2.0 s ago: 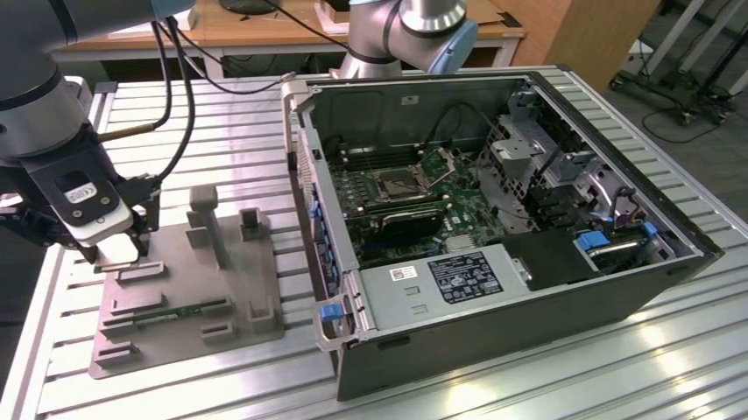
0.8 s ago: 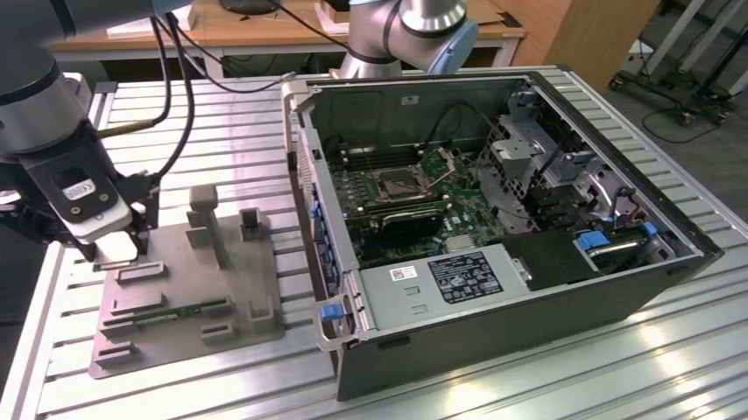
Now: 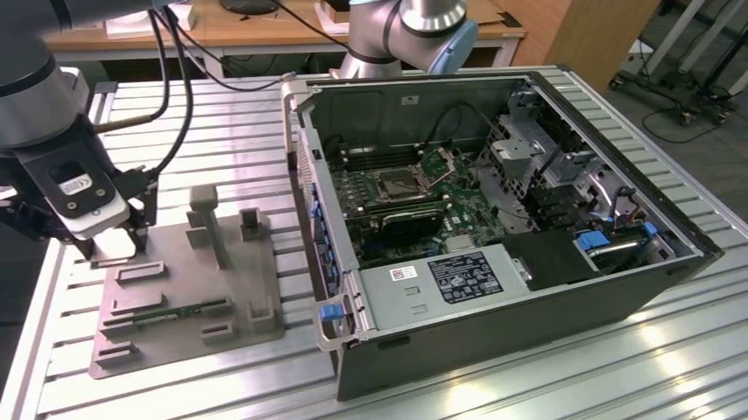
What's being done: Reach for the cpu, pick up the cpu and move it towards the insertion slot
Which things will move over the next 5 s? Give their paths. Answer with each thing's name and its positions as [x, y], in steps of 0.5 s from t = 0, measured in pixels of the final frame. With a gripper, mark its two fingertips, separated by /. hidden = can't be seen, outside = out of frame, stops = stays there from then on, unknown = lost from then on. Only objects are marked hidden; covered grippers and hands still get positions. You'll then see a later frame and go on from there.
square silver CPU: [113, 245] [111, 242] [110, 240] [108, 237] [106, 234] [103, 231] [101, 228] [99, 225] [97, 223] stops
gripper: [172, 288]/[131, 295] [171, 286]/[130, 293] [170, 284]/[129, 291] [169, 282]/[128, 289] [168, 280]/[127, 287] [167, 277]/[125, 284] [166, 275]/[124, 282] [165, 273]/[123, 280] [164, 271]/[122, 278] stops

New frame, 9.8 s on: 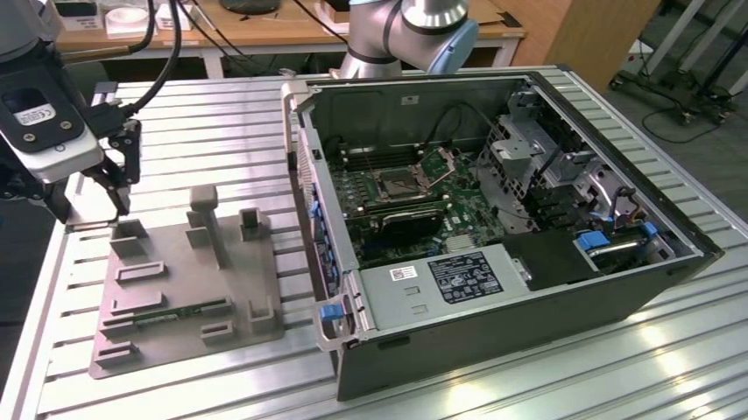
square silver CPU: [90, 207] [92, 207] [94, 206] [96, 206] [98, 205] [99, 204] [100, 204] [101, 203] [103, 203] stops
gripper: [162, 257]/[118, 264] [163, 257]/[118, 263] [166, 256]/[121, 263] [168, 256]/[124, 263] [168, 255]/[124, 262] [169, 254]/[124, 260] [171, 254]/[126, 260] [171, 254]/[127, 260] stops

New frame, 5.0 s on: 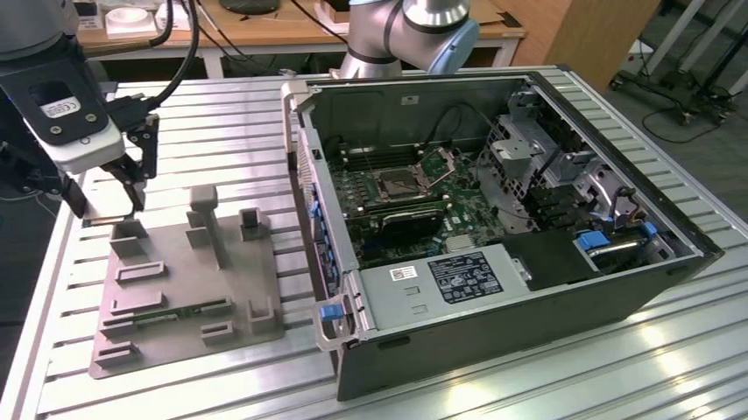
square silver CPU: [107, 202] [107, 201] [108, 199] [110, 199] [113, 199] [117, 198] [120, 198] [124, 197] [125, 196] [124, 193] [121, 188]
gripper: [177, 253]/[133, 259] [177, 252]/[132, 258] [177, 251]/[132, 257] [178, 250]/[134, 257] [183, 250]/[138, 256] [186, 249]/[141, 256] [189, 249]/[145, 255] [192, 248]/[148, 255] [193, 248]/[149, 254] [192, 244]/[148, 250] [191, 240]/[147, 246]

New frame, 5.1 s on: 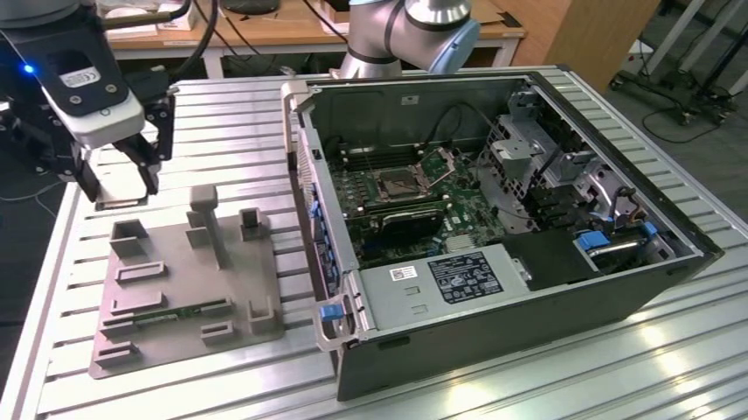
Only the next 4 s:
square silver CPU: [120, 187] [117, 184] [115, 181] [114, 180] [113, 179] [112, 177] [111, 175] [110, 172] [107, 168]
gripper: [191, 239]/[146, 245] [190, 235]/[145, 241] [187, 235]/[141, 240] [187, 234]/[141, 240] [187, 233]/[140, 239] [186, 232]/[140, 238] [186, 231]/[139, 236] [185, 228]/[138, 234] [184, 225]/[137, 231]

